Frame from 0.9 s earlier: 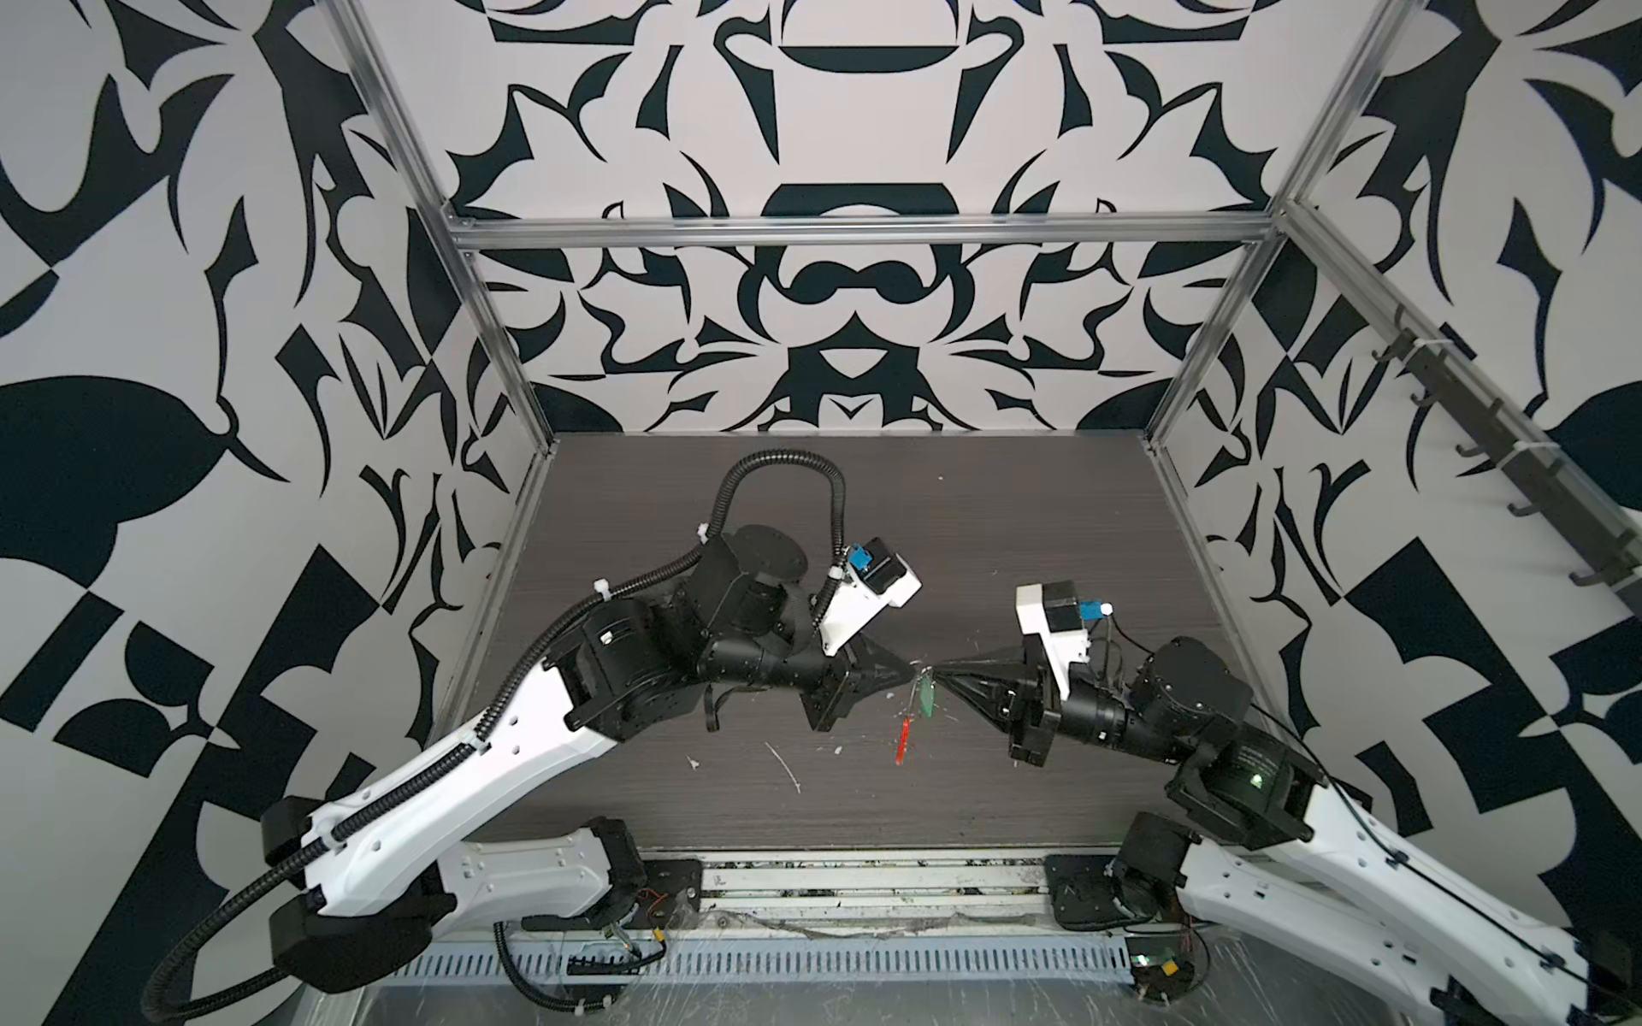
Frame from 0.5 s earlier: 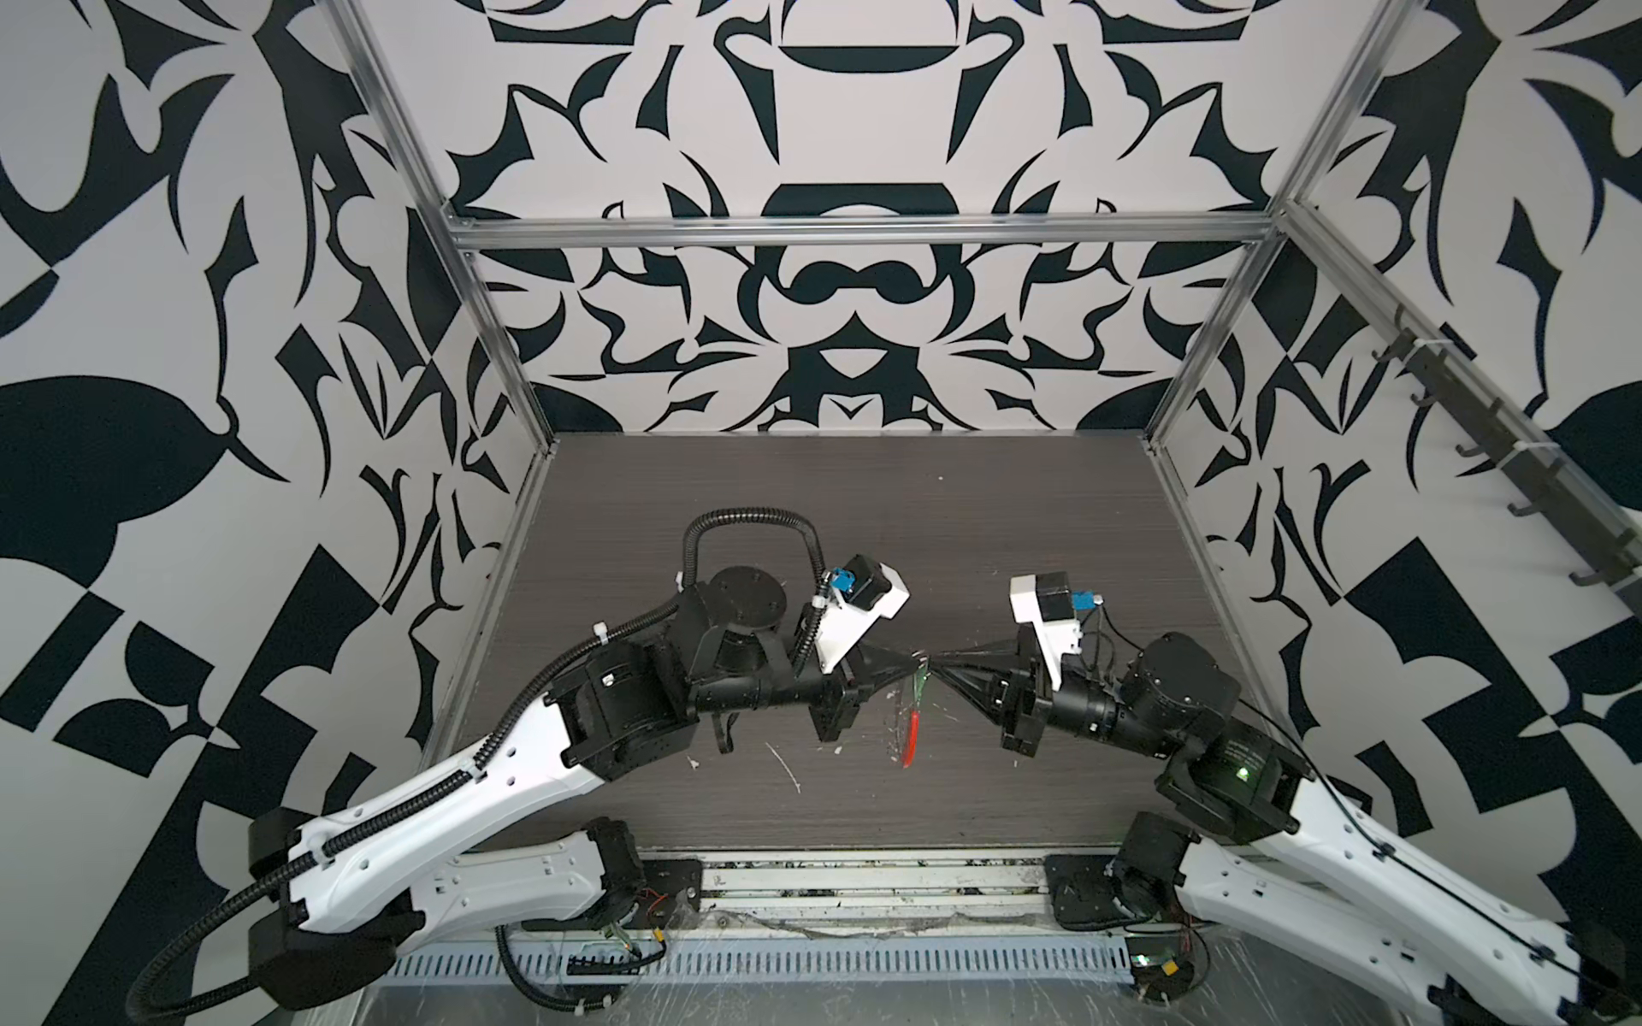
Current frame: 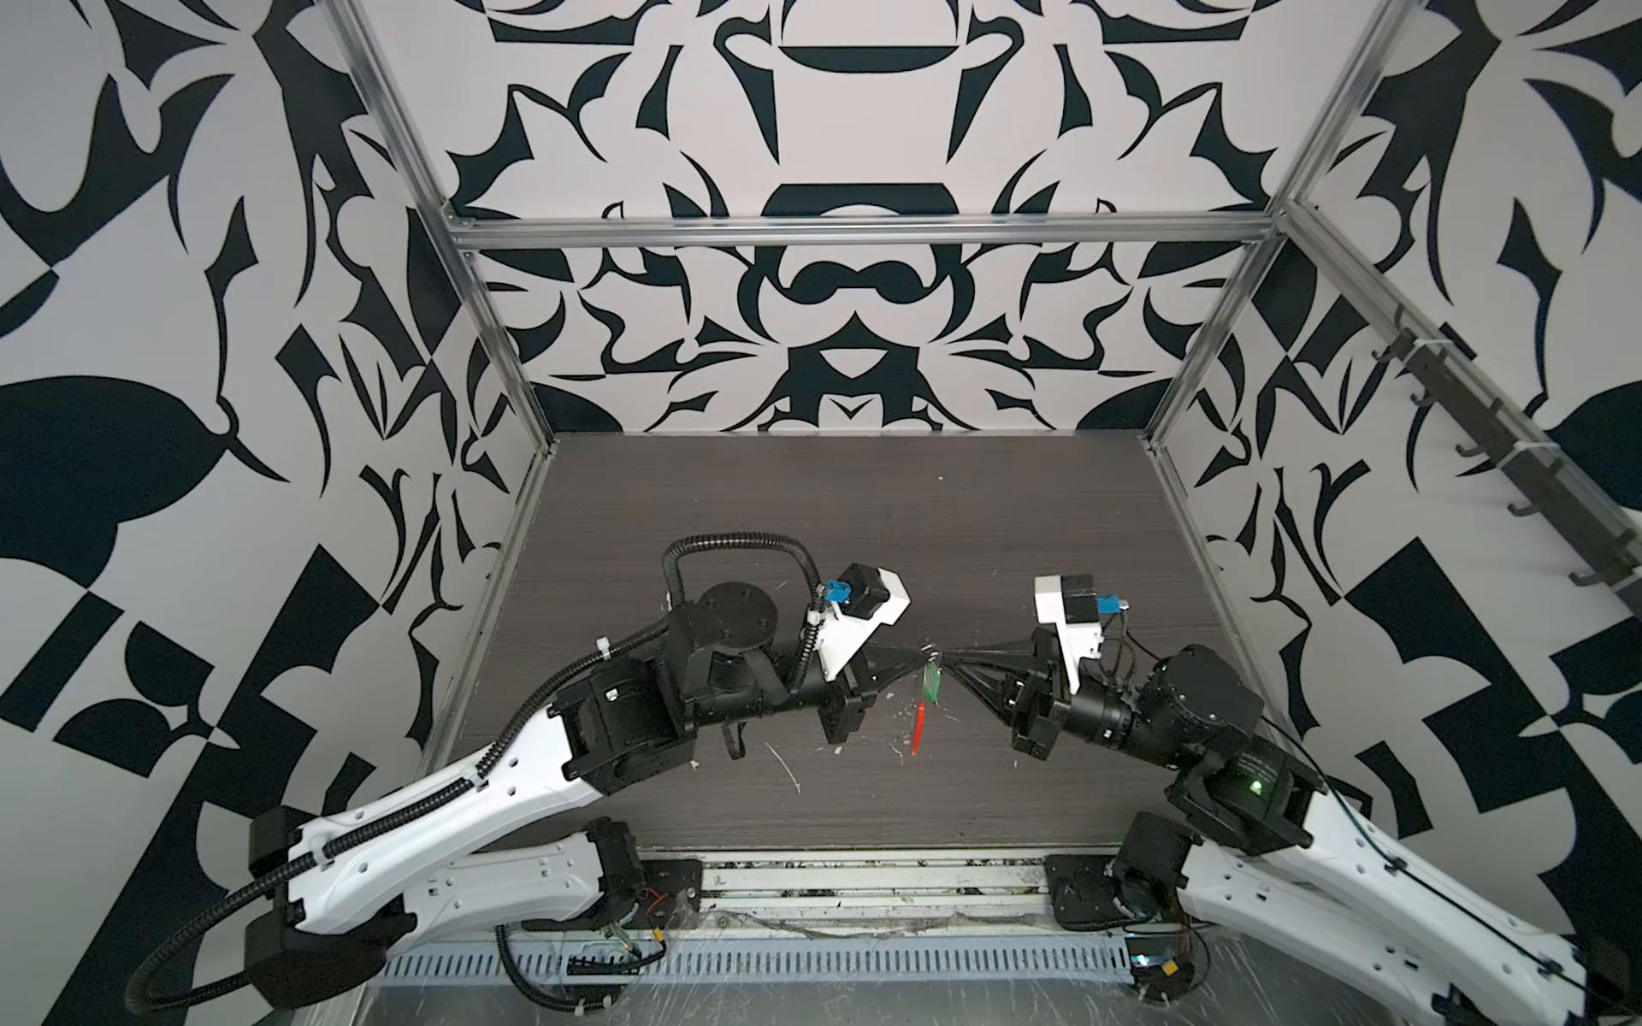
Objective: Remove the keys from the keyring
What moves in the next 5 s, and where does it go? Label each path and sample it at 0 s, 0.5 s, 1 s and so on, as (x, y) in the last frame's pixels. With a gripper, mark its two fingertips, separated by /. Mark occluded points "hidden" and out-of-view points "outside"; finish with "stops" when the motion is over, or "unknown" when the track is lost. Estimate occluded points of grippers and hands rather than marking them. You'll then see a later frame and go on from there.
metal keyring with red grip: (919, 703) (926, 687) (884, 677) (865, 680) (871, 682) (923, 696) (988, 716) (1013, 693) (993, 659) stops
key with green tag: (931, 677) (934, 667) (956, 665) hidden (903, 682) hidden hidden (898, 685) stops
robot's left gripper: (927, 656)/(927, 657) (927, 639)/(928, 640) (886, 630)/(887, 630) (855, 646)/(855, 647) (857, 648)/(857, 649) (876, 658)/(876, 658) (972, 679)/(972, 680) (983, 646)/(984, 647) (931, 604)/(958, 611) (820, 525)/(883, 540) (575, 520)/(646, 498)
robot's right gripper: (938, 657)/(939, 657) (918, 662)/(919, 662) (969, 654)/(969, 653) (927, 700)/(928, 700) (906, 704)/(906, 703) (916, 652)/(941, 649) (1041, 615)/(1076, 617) (1058, 627)/(1094, 630) (1050, 633)/(1093, 636) (1017, 635)/(1088, 635) (1012, 621)/(1081, 622)

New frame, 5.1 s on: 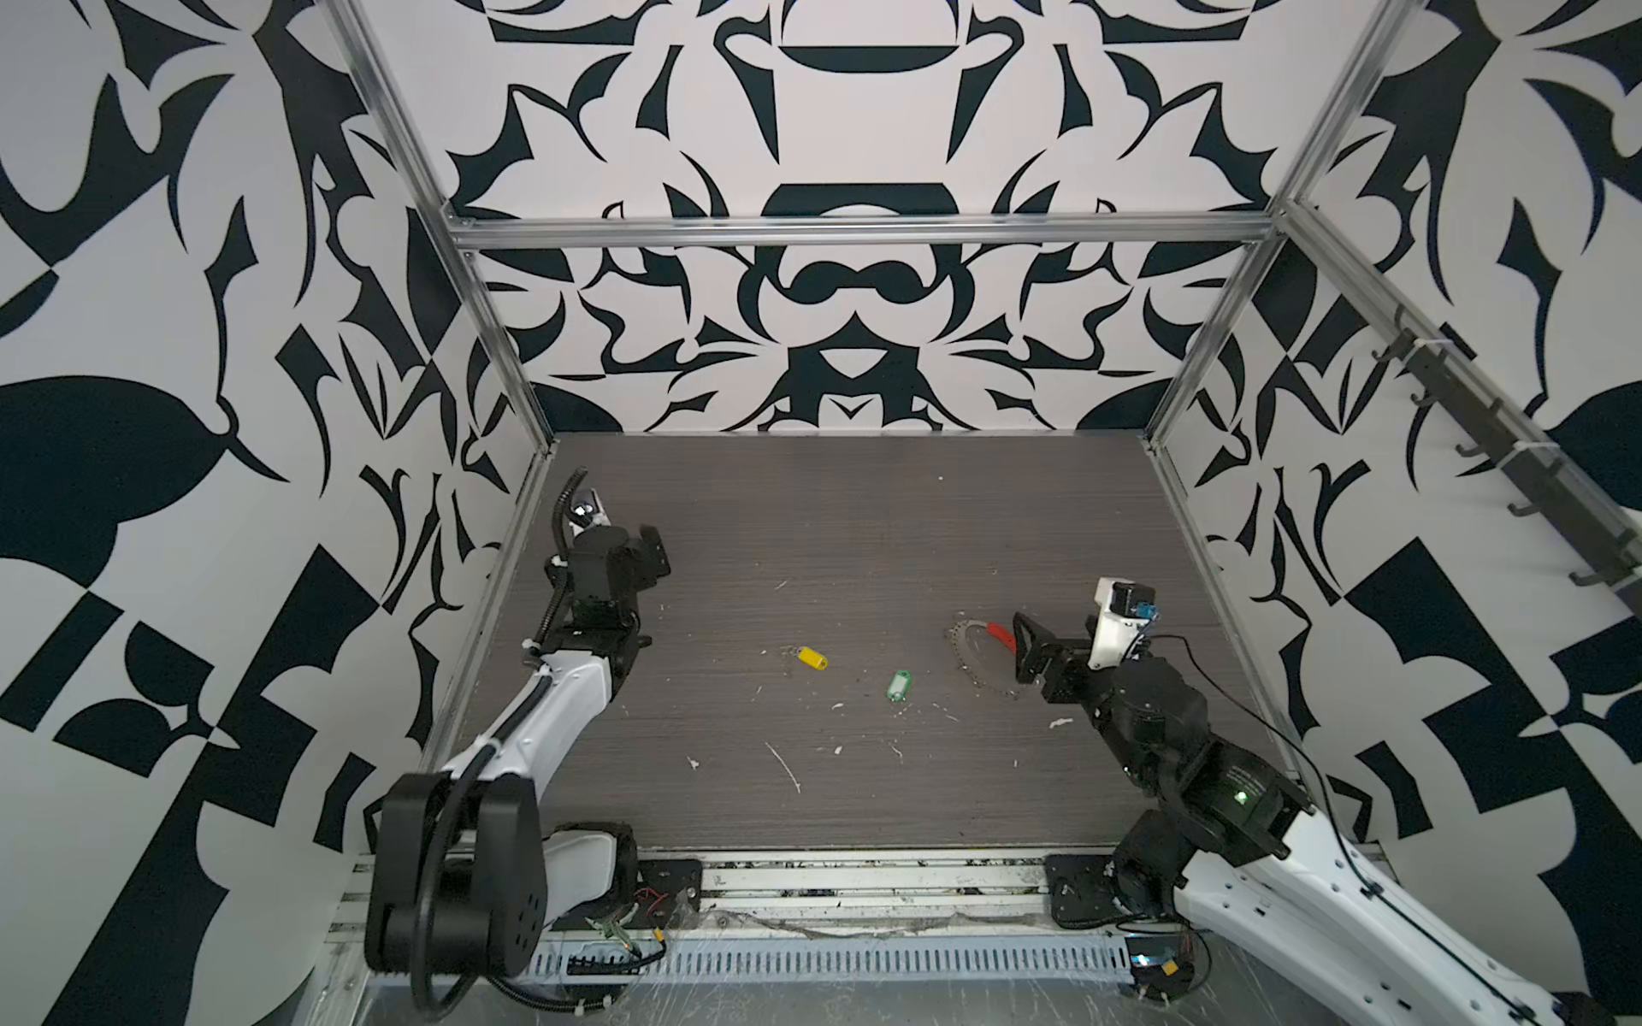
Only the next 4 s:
robot's left gripper: (574, 546)/(642, 526) (591, 583)/(655, 572) (579, 588)/(642, 572) (579, 586)/(642, 570) (579, 586)/(642, 570) (579, 586)/(642, 570) (579, 586)/(642, 570) (579, 586)/(642, 570) (598, 551)/(666, 544)
robot's right gripper: (1015, 619)/(1084, 621) (1022, 604)/(1095, 611) (1072, 586)/(1147, 595) (1059, 606)/(1126, 615) (1056, 587)/(1122, 596) stops

